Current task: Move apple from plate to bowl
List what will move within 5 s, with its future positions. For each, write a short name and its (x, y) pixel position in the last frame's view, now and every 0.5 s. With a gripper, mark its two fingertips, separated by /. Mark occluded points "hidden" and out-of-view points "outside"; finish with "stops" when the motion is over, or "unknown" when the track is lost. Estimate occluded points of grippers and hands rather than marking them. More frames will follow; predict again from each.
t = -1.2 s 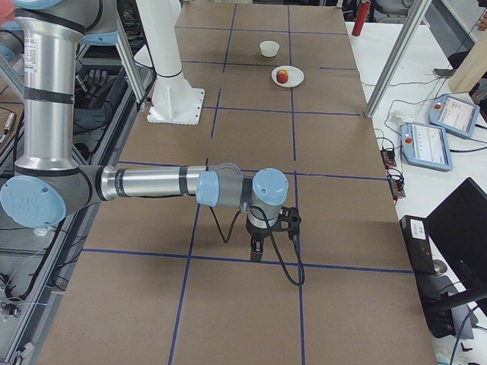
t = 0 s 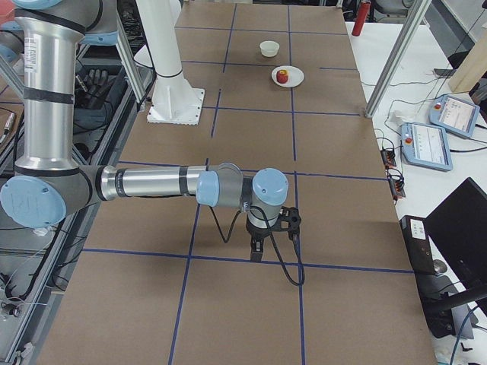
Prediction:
red-yellow apple: (282, 76) (282, 76) (282, 76) (282, 76) (282, 76) (282, 76) (282, 76) (282, 75) (277, 62) (273, 50) (270, 43)
right gripper: outside (285, 33)/(285, 30) (285, 46)/(285, 42) (286, 61)/(286, 56) (287, 73)/(287, 68) (285, 76)/(285, 72) (284, 79)/(284, 75) (282, 77)/(282, 72) (277, 65)/(278, 60) (273, 53)/(273, 48) (269, 46)/(270, 41)

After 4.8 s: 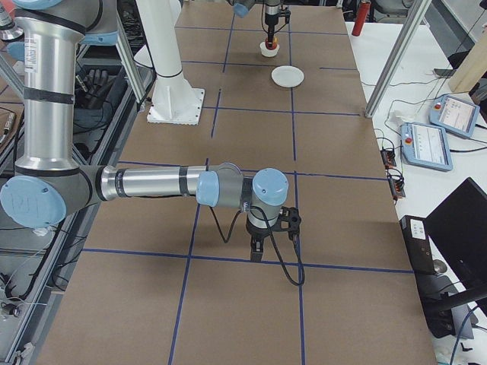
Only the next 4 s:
right gripper: (270, 46)/(271, 42) (269, 45)/(269, 41) (267, 44)/(268, 39) (269, 41)/(269, 37) (273, 37)/(273, 33) outside outside outside outside

